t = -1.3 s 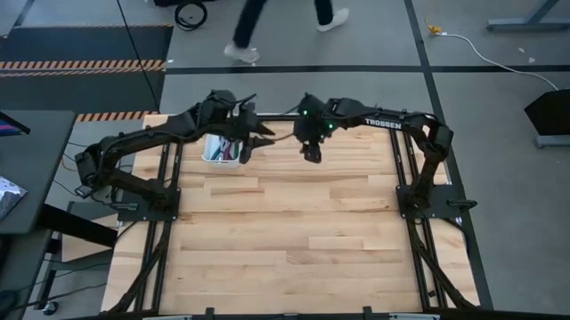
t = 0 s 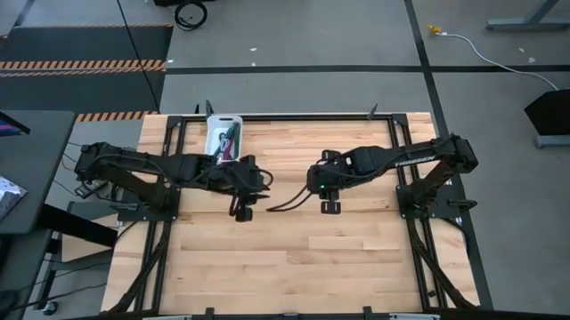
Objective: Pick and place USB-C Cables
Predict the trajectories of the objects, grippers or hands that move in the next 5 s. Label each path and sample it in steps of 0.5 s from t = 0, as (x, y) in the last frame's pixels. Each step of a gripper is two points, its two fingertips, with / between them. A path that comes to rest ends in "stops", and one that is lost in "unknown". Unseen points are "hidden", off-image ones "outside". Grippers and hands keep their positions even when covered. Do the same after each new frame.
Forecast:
robot's left gripper: (270, 190)/(270, 197) (240, 176)/(240, 176) (222, 176)/(222, 176) (220, 198)/(220, 198) (224, 201)/(224, 201) (225, 194)/(225, 194) (228, 187)/(228, 187) stops
robot's right gripper: (318, 192)/(318, 182) (341, 177)/(341, 177) (360, 181)/(360, 181) (359, 195)/(359, 195) (357, 203)/(357, 203) (356, 197)/(356, 197) (353, 191)/(353, 191) stops

